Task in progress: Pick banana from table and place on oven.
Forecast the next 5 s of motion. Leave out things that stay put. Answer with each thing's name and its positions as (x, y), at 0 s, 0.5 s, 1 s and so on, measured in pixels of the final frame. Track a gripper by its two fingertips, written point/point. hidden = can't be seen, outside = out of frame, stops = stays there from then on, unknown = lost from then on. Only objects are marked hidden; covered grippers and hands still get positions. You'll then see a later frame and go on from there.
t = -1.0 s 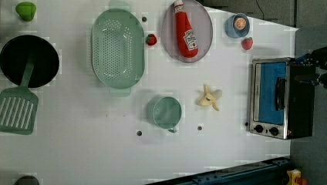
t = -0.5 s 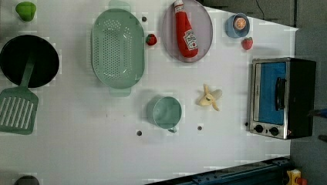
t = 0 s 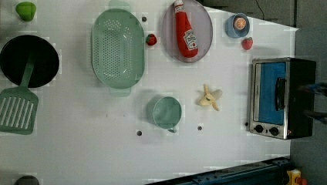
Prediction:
peeled toy banana: (209, 99) (209, 99) (209, 98) (209, 98) (214, 97) (245, 89) (299, 80) (320, 90) (322, 99) (318, 102) (312, 102)
robot gripper: (298, 88)/(303, 112) (231, 95)/(243, 114) (222, 96)/(232, 110) (213, 96)/(220, 107) (211, 95)/(216, 102) (240, 88)/(248, 95) (293, 78)/(303, 87) (319, 86)/(323, 94) (319, 97)/(325, 104) (314, 100)/(323, 107) (311, 96)/(321, 106)

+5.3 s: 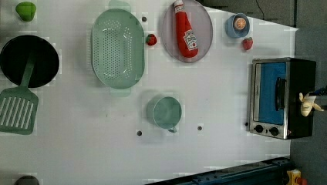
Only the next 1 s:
robot gripper: (310, 94)/(321, 107) (309, 66)/(316, 85) (292, 66)/(299, 89)

